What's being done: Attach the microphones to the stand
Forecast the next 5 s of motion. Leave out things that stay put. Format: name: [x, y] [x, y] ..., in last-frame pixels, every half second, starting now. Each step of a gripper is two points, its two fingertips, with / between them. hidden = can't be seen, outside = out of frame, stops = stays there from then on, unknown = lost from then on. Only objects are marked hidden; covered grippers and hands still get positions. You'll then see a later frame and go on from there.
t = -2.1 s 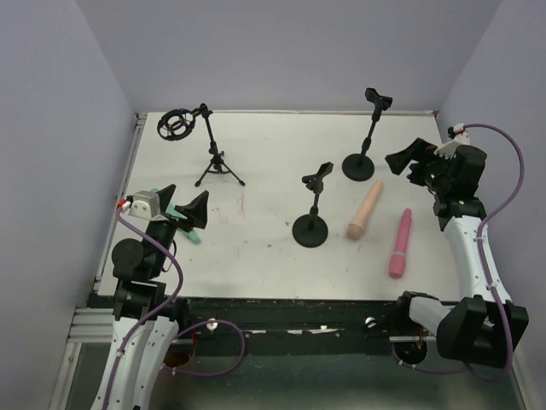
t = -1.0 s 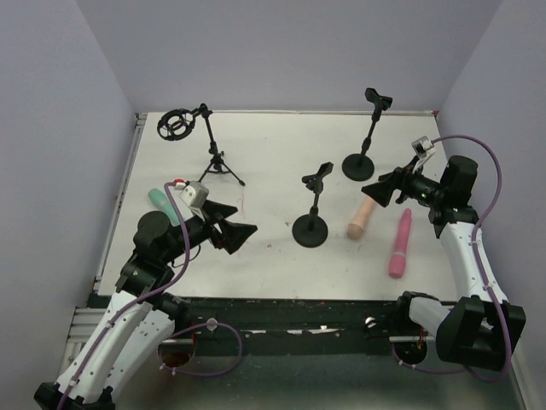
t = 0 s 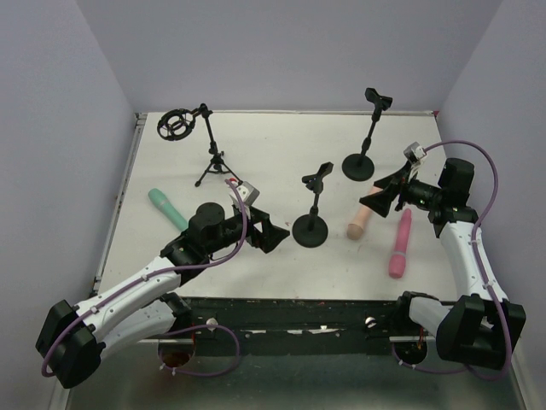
pink microphone: [400, 243] [400, 243] [400, 243] [400, 243] [400, 243] [401, 244] [406, 244] [404, 203] [394, 172] [393, 155] [394, 146]
robot's left gripper: [271, 216]/[290, 232] [267, 219]/[286, 234] [261, 219]/[281, 235] [260, 220]/[279, 236] [257, 221]/[277, 237] [254, 223]/[274, 239] [258, 227]/[276, 246] [267, 232]/[280, 257] [294, 217]/[303, 248] [351, 175]/[369, 199] [381, 162]/[400, 180]
robot's right gripper: [361, 198]/[375, 183] [369, 194]/[388, 181] [376, 218]/[385, 194] [395, 210]/[410, 191] [391, 226]/[416, 223] [394, 232]/[412, 233] [398, 229]/[408, 230] [397, 186]/[407, 186] [387, 151]/[394, 150] [392, 124]/[396, 121] [392, 123]/[392, 121]

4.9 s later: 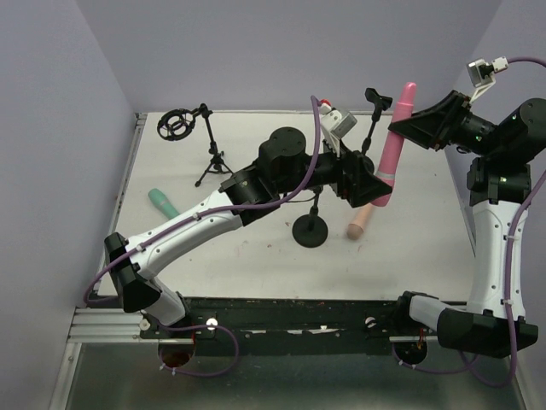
pink microphone: [394, 145] [394, 148] [395, 150] [383, 153] [326, 194] [279, 228] [285, 228] [303, 205] [320, 197] [341, 191] [363, 178]
robot's left gripper: [372, 167]/[391, 187] [388, 164]/[404, 178] [394, 167]/[399, 171] [384, 170]/[391, 175] [325, 171]/[330, 177] [277, 247]/[280, 255] [282, 238]/[285, 246] [299, 214]/[303, 222] [313, 215]/[316, 220] [331, 211]/[334, 213] [363, 191]/[368, 187]
robot's right gripper: [391, 122]/[393, 120] [392, 125]/[392, 122] [391, 127]/[392, 125] [389, 137]/[390, 130] [384, 169]/[387, 142] [375, 169]/[369, 169] [387, 135]/[381, 126] [391, 100]/[402, 74] [390, 139]/[403, 92] [388, 172]/[400, 128] [387, 183]/[396, 143]

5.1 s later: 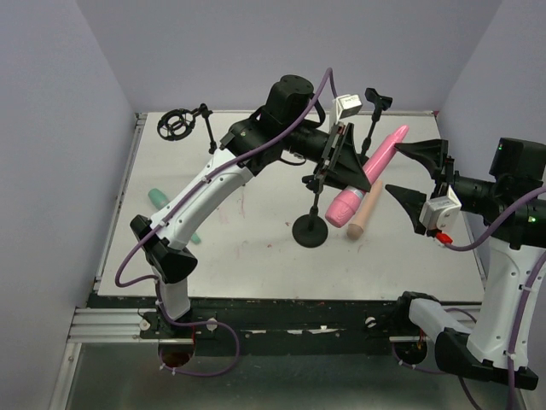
pink microphone: [366, 177] [374, 193] [374, 202] [367, 200] [365, 194] [366, 160] [366, 151] [361, 155] [359, 157] [357, 158] [347, 153]
robot's left gripper: [365, 191]/[370, 187] [373, 205]/[378, 201] [373, 213]/[379, 208] [361, 213]/[372, 203] [323, 192]/[334, 194] [270, 193]/[285, 216] [277, 186]/[292, 217] [299, 174]/[318, 204] [307, 170]/[328, 197] [312, 173]/[325, 190] [309, 177]/[315, 185]
robot's right gripper: [386, 185]/[395, 146] [385, 188]/[391, 157] [386, 185]/[389, 169] [385, 187]/[388, 173] [380, 197]/[383, 181] [380, 188]/[383, 173] [376, 177]/[377, 167] [372, 180]/[373, 169] [371, 182]/[371, 171] [369, 182]/[370, 171] [362, 178]/[362, 166]

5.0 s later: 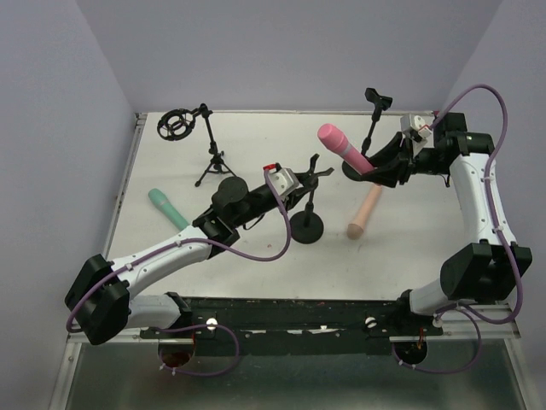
pink microphone: [347, 153] [324, 154] [321, 157] [316, 164] [313, 168] [314, 169] [313, 169] [312, 167] [316, 163] [331, 153] [416, 114]
black round-base microphone stand: [310, 203] [307, 205] [306, 206] [305, 210] [304, 212] [304, 214] [304, 214] [304, 214] [307, 212] [316, 207] [386, 166]
robot's left gripper: [308, 176]/[313, 185] [305, 178]/[308, 188] [302, 179]/[305, 189] [303, 181]/[306, 191] [303, 184]/[305, 194] [299, 175]/[306, 202] [279, 180]/[291, 212] [246, 200]/[263, 232] [238, 208]/[258, 236] stops
robot's right gripper: [360, 176]/[360, 164] [333, 177]/[331, 166] [323, 179]/[322, 168] [325, 186]/[324, 173] [323, 191]/[322, 178] [325, 194]/[323, 175] [323, 199]/[322, 166] [315, 189]/[311, 159] [310, 186]/[307, 170] [327, 165]/[327, 151] [407, 116]/[418, 105]

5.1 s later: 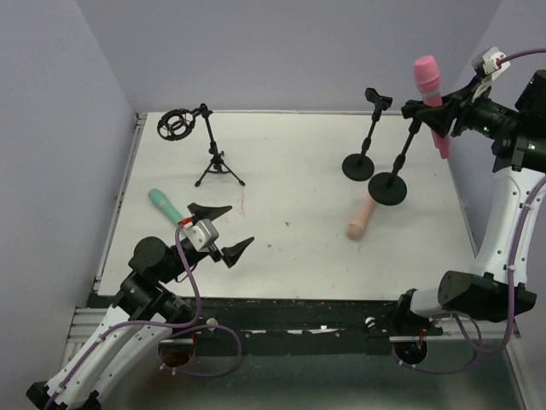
pink microphone: [433, 106] [459, 110] [458, 116] [466, 126] stops
black round-base microphone stand: [400, 158] [429, 158] [427, 158] [432, 164] stops
robot's left gripper: [233, 208]/[254, 236] [231, 208]/[252, 237] [231, 209]/[252, 237] [230, 210]/[251, 239] [228, 213]/[249, 242] [229, 214]/[250, 242] [234, 214]/[254, 239] [247, 217]/[265, 234] [248, 215]/[266, 230] stops
robot's right gripper: [418, 112]/[430, 102] [445, 112]/[458, 107] [432, 123]/[454, 113] [443, 122]/[472, 115] [463, 111]/[495, 106] [459, 104]/[492, 87] [416, 157]/[435, 137] [372, 177]/[390, 162] [359, 156]/[381, 146] [359, 145]/[378, 139] [358, 138]/[370, 133]

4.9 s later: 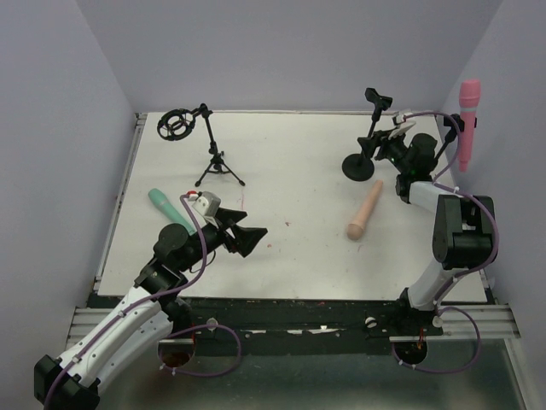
black round-base microphone stand: [367, 139] [364, 140] [358, 142] [354, 146] [340, 154] [328, 162] [304, 185] [303, 198] stops
robot's left gripper: [247, 213]/[266, 228] [248, 212]/[268, 227] [248, 211]/[268, 225] [248, 211]/[268, 225] [248, 211]/[267, 225] [247, 210]/[266, 226] [244, 211]/[264, 227] [244, 214]/[263, 230] [242, 215]/[261, 231] [241, 219]/[260, 234] [235, 211]/[256, 231]
robot's right gripper: [358, 138]/[373, 133] [360, 135]/[367, 132] [359, 135]/[362, 134] [355, 138]/[357, 137] [343, 145]/[345, 143] [329, 153]/[330, 152] [304, 180]/[305, 178] [304, 194]/[305, 189] [315, 198]/[319, 175] [338, 214]/[340, 186] [356, 226]/[352, 197]

